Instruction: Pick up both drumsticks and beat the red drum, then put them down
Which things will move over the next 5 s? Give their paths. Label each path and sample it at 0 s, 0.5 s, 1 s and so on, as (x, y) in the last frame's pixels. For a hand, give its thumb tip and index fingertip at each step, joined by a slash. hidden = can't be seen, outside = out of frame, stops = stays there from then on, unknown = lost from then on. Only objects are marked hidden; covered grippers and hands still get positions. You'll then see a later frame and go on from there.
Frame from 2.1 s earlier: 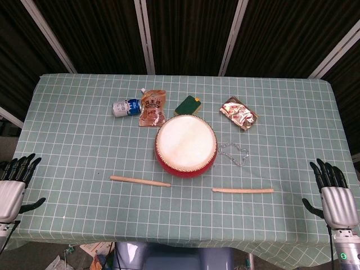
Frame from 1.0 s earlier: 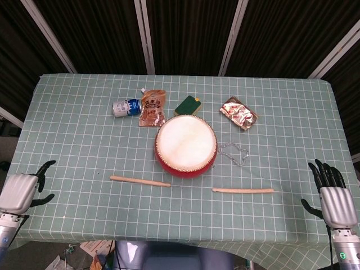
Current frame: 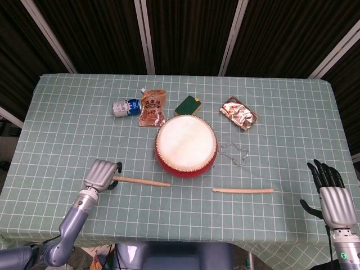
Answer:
wooden drumstick: (140, 181) (140, 181) (140, 181) (141, 180) (133, 174) (118, 167) (106, 166) stops
left robot hand: (116, 181)/(119, 172) (123, 183)/(126, 175) (124, 182)/(126, 176) (124, 180)/(126, 174) (115, 174)/(116, 168) (98, 168)/(98, 163) (87, 169)/(87, 163) stops
right robot hand: (300, 200)/(308, 163) (300, 200)/(307, 163) (300, 200)/(307, 163) (300, 200)/(307, 163) (298, 200)/(305, 163) (287, 199)/(291, 173) (267, 196)/(268, 186) (255, 193)/(254, 180) (255, 192)/(254, 180) (258, 192)/(257, 183) (262, 192)/(262, 185)

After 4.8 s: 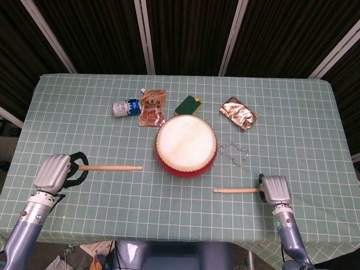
wooden drumstick: (105, 168) (105, 168) (105, 167) (105, 166) (109, 156) (115, 141) (115, 130) (113, 123) (112, 123) (113, 126) (127, 127)
wooden drumstick: (244, 191) (244, 191) (245, 190) (255, 175) (270, 157) (256, 145) (232, 143) (215, 134) (212, 134) (220, 145) (237, 133)
left robot hand: (87, 170)/(87, 165) (86, 170)/(86, 165) (85, 170)/(85, 164) (86, 168)/(86, 163) (90, 159)/(90, 153) (97, 144)/(97, 138) (97, 135)/(96, 129) (96, 129)/(95, 123) (94, 129)/(94, 124) (96, 132)/(95, 126) (108, 131)/(108, 126)
right robot hand: (261, 192)/(260, 183) (265, 192)/(264, 187) (267, 194)/(266, 187) (277, 180)/(278, 174) (291, 167)/(294, 161) (277, 155)/(280, 149) (254, 151)/(256, 144) (237, 142)/(239, 136) (236, 142)/(237, 136) (245, 150)/(245, 143) (258, 143)/(260, 136)

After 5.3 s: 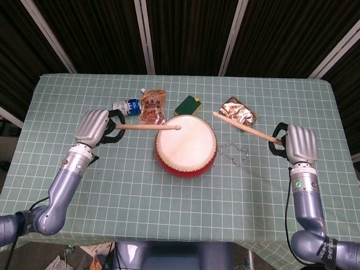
wooden drumstick: (143, 127) (173, 118) (174, 130) (161, 135) (146, 124) (109, 126) (93, 126) (93, 126) (96, 129) (111, 132) (142, 123)
wooden drumstick: (251, 130) (260, 132) (260, 130) (260, 132) (257, 135) (244, 133) (224, 123) (214, 148) (223, 149) (250, 131) (263, 135)
left robot hand: (123, 129)/(123, 124) (150, 119)/(150, 113) (154, 129)/(155, 124) (143, 136)/(144, 130) (126, 126)/(126, 120) (90, 132)/(89, 126) (76, 133)/(75, 127) (76, 132)/(75, 126) (79, 135)/(78, 129) (94, 136)/(94, 130) (124, 125)/(124, 119)
right robot hand: (271, 142)/(274, 137) (279, 145)/(283, 140) (280, 144)/(284, 138) (280, 146)/(284, 140) (276, 147)/(280, 141) (265, 143)/(268, 137) (250, 133)/(253, 127) (240, 150)/(238, 142) (244, 151)/(244, 145) (270, 142)/(273, 136) (281, 147)/(285, 141)

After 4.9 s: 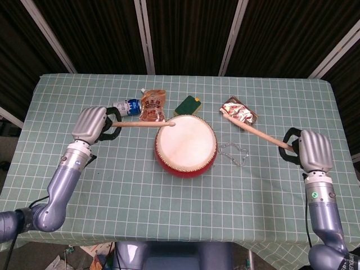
wooden drumstick: (137, 124) (161, 116) (153, 131) (154, 128) (132, 144) (121, 168) (123, 180) (136, 182) (147, 180) (148, 178) (148, 178)
wooden drumstick: (262, 135) (265, 133) (268, 133) (269, 136) (266, 156) (256, 185) (254, 193) (254, 191) (255, 184) (255, 173) (255, 170)
left robot hand: (119, 127)/(120, 121) (141, 116)/(141, 111) (137, 131)/(139, 126) (134, 127)/(136, 121) (112, 144)/(113, 138) (101, 168)/(102, 163) (105, 180)/(106, 174) (118, 182)/(119, 176) (127, 182)/(129, 172) (123, 186)/(127, 163) (106, 189)/(110, 153)
right robot hand: (281, 147)/(285, 142) (283, 145)/(287, 140) (285, 146)/(289, 140) (287, 149)/(291, 144) (286, 166)/(289, 160) (279, 190)/(280, 185) (277, 197)/(277, 191) (278, 195)/(278, 189) (279, 195)/(278, 186) (281, 196)/(277, 178) (285, 195)/(283, 166)

